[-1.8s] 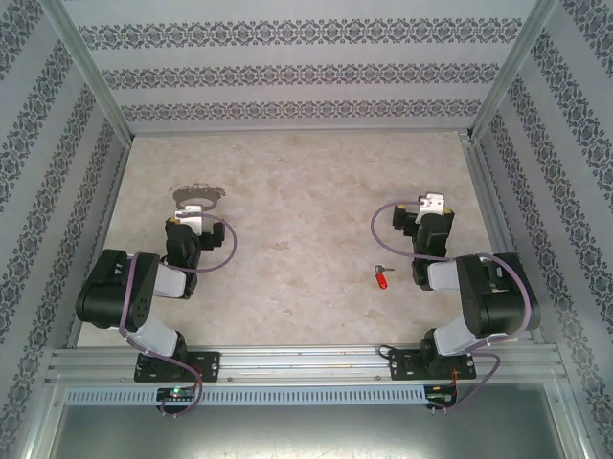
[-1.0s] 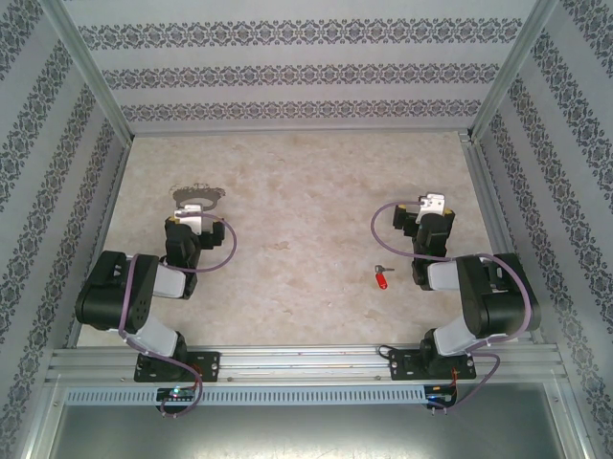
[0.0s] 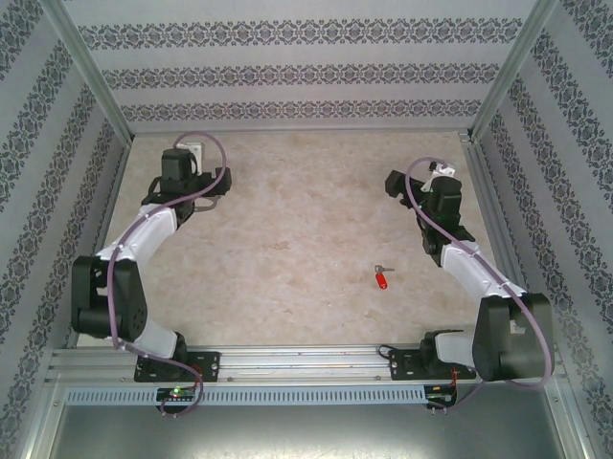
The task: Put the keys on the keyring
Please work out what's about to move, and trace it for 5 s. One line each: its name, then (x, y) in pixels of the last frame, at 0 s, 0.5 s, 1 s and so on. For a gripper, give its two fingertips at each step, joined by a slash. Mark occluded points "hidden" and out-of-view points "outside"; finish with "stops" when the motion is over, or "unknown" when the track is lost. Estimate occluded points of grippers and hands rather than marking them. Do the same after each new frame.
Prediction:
metal key holder plate with rings: (197, 197) hidden hidden hidden hidden hidden (276, 227) (288, 230) (288, 230) (288, 230) (289, 237)
robot's left gripper: (191, 175)/(224, 174) (211, 202)/(240, 197) (213, 202)/(241, 196) (212, 198)/(241, 192) (221, 200)/(250, 194) (253, 220)/(282, 216) (292, 241)/(321, 237) (295, 185)/(326, 183) (286, 191)/(314, 191) (281, 200)/(309, 201) (277, 210)/(305, 210)
robot's right gripper: (395, 174)/(422, 185) (342, 203)/(368, 206) (334, 212)/(362, 211) (342, 208)/(371, 209) (351, 204)/(380, 208) (352, 207)/(379, 212) (364, 205)/(392, 213) (353, 219)/(379, 226) (340, 227)/(368, 234) (327, 234)/(355, 235) (318, 243)/(340, 243)

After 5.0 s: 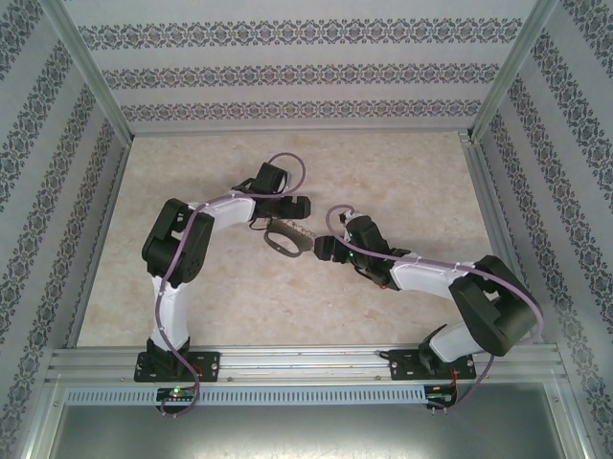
robot's left gripper: (277, 210)/(305, 210) (272, 221)/(300, 218) (258, 209)/(287, 205) stops
robot's right gripper: (318, 243)/(340, 243) (313, 247)/(333, 246) (308, 243)/(325, 243) (306, 244)/(322, 243) (301, 249)/(316, 248) (307, 250)/(320, 247) (312, 250)/(322, 247) (315, 249)/(322, 247) (310, 249)/(322, 246) stops

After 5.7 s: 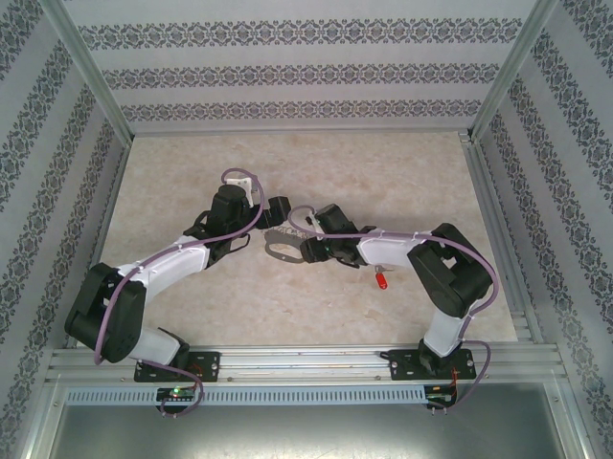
robot's right gripper: (305, 251)/(319, 246) (305, 251)/(318, 245) (310, 251)/(321, 246) (314, 249)/(319, 246) (312, 251)/(316, 249) (306, 257)/(317, 254) (316, 264)/(323, 260) (315, 265)/(322, 260) (314, 263)/(321, 258) (313, 261)/(319, 257) (309, 254)/(314, 250)

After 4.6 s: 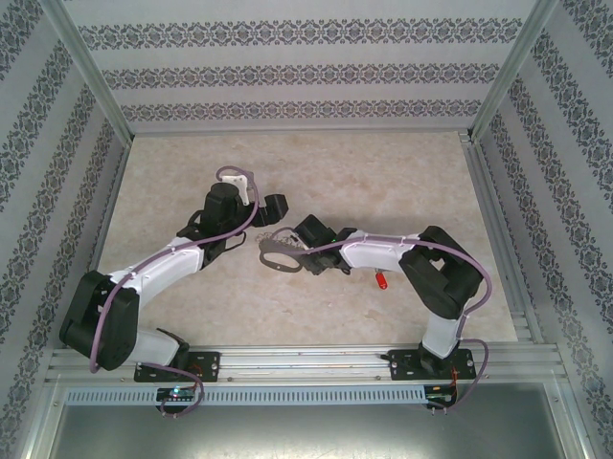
robot's left gripper: (257, 203)/(284, 200) (251, 203)/(277, 199) (250, 203)/(277, 199) (249, 206)/(276, 202) (249, 205)/(276, 201) (247, 211)/(274, 207) stops
robot's right gripper: (312, 259)/(318, 255) (309, 253)/(313, 250) (308, 256)/(312, 254) (315, 256)/(323, 253) (312, 246)/(320, 246) (306, 257)/(313, 257) (296, 254)/(304, 254) (298, 245)/(306, 244) (307, 248)/(314, 247) stops

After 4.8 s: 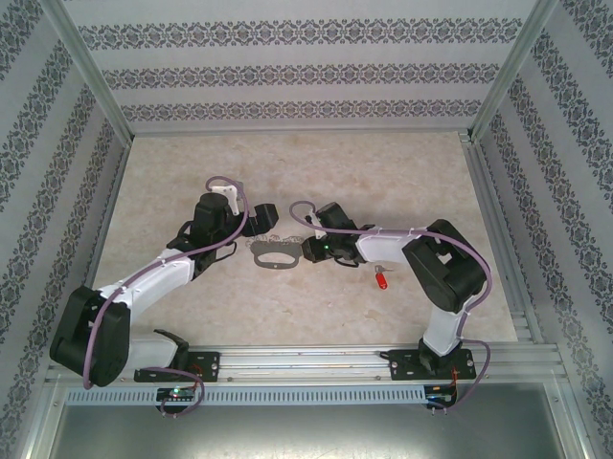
metal key holder plate with rings: (276, 252) (276, 252) (279, 250) (287, 242) (302, 227) (317, 212) (322, 206) (325, 204) (323, 204) (320, 205) (316, 206)
robot's left gripper: (248, 213)/(275, 210) (249, 215)/(275, 211) (249, 215)/(276, 211) (248, 202)/(275, 199) (269, 197)/(289, 198) (277, 189)/(291, 192) (296, 180)/(303, 183) (307, 169)/(310, 173) (308, 174)/(310, 177) stops
robot's right gripper: (305, 250)/(310, 249) (305, 250)/(309, 249) (305, 247)/(306, 247) (309, 225)/(309, 225) (314, 202)/(315, 202) (316, 189)/(316, 189) (325, 182)/(325, 182) (323, 182)/(323, 181) (322, 181)/(322, 181) (316, 183)/(316, 183) (314, 183)/(314, 183)

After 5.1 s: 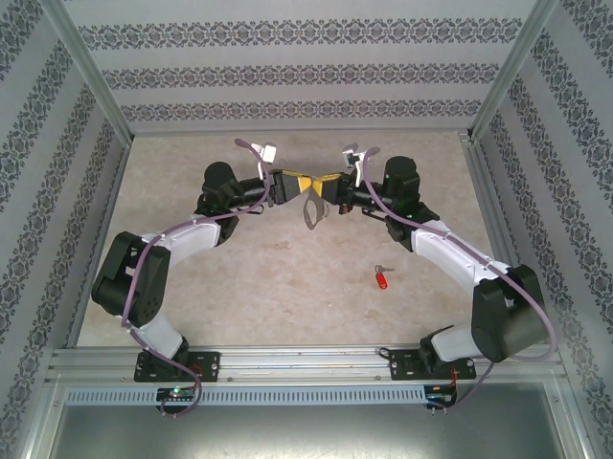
metal key holder plate with rings: (315, 207) (315, 208) (314, 208) (321, 211) (320, 216) (327, 220) (323, 219) (318, 217) (319, 210) (322, 201) (323, 192)
robot's left gripper: (308, 178)/(310, 181) (311, 180)/(311, 181) (312, 179)/(312, 179) (313, 185)/(313, 186) (320, 193)/(320, 193) (322, 195)/(322, 195) (324, 195)/(324, 195) (323, 194)/(323, 195) (324, 189)/(324, 193) (305, 165)/(307, 170) (309, 166)/(310, 169)
robot's right gripper: (314, 183)/(314, 183) (314, 184)/(314, 184) (319, 181)/(325, 176) (344, 181)/(353, 178) (337, 189)/(343, 185) (326, 197)/(330, 192) (327, 194)/(329, 191) (327, 194)/(327, 193) (328, 193)/(328, 193) (332, 182)/(332, 182) (333, 166)/(333, 166)

